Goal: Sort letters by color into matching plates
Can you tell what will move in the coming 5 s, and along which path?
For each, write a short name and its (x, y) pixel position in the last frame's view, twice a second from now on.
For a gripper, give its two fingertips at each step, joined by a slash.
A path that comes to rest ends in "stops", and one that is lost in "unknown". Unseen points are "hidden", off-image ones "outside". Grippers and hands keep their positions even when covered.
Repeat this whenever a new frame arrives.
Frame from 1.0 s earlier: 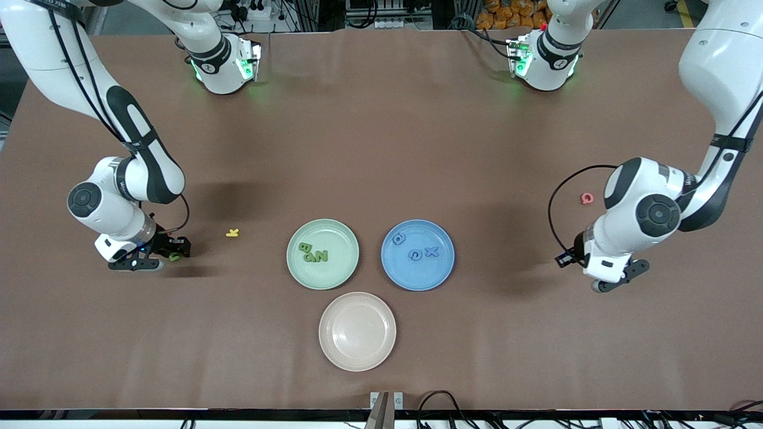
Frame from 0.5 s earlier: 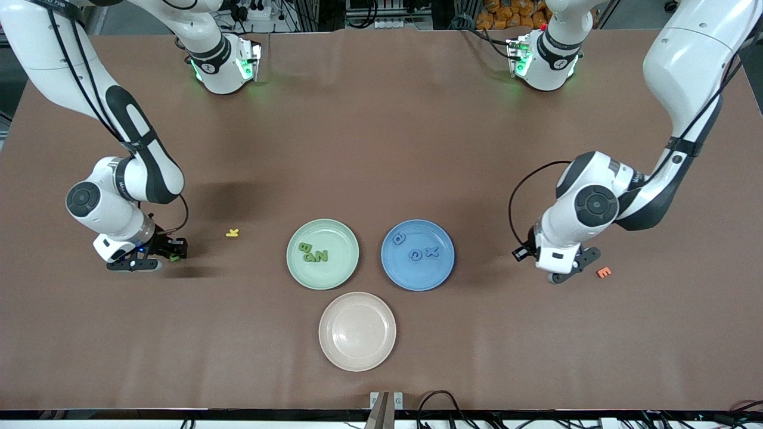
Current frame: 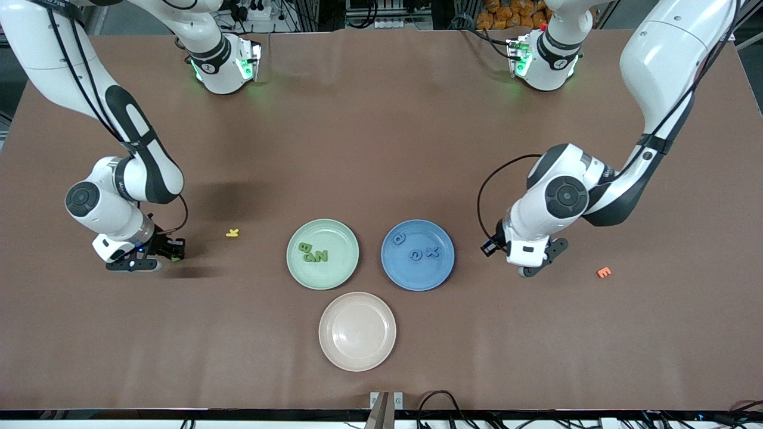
green letter: (174, 259) (175, 259) (186, 263) (225, 262) (277, 254) (306, 247) (314, 244) stops
robot's left gripper: (487, 249)/(498, 240) (452, 241)/(462, 231) (429, 237)/(444, 223) (446, 237)/(478, 224) (505, 233)/(544, 227) (540, 225)/(584, 222) (573, 207)/(621, 207) (623, 164)/(676, 162) (611, 154)/(662, 155) (616, 158)/(663, 159) (632, 172)/(683, 171)
robot's right gripper: (171, 256)/(182, 256) (172, 257)/(182, 256) (179, 260)/(189, 260) (221, 263)/(230, 265) (267, 253)/(276, 256) (311, 241)/(321, 246) (298, 238)/(322, 247) (222, 257)/(255, 260) (147, 268)/(184, 268) (97, 251)/(138, 252) (41, 188)/(90, 191)

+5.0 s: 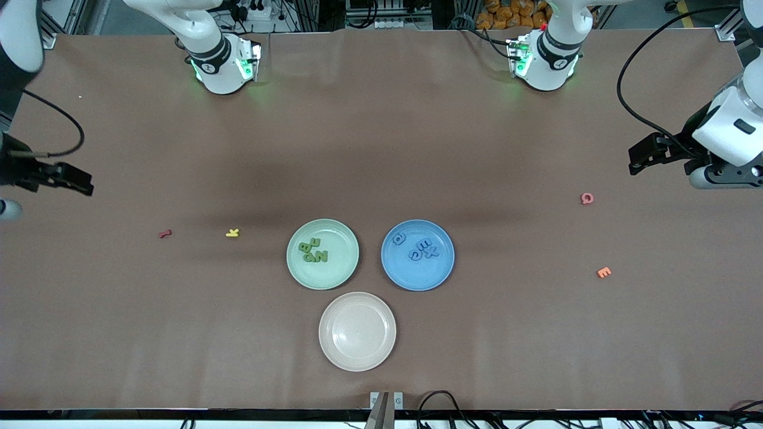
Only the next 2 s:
robot's right gripper: (41, 188)/(90, 191) (19, 157)/(74, 160) (38, 173)/(89, 176) (37, 175)/(88, 179) (32, 170)/(84, 174)

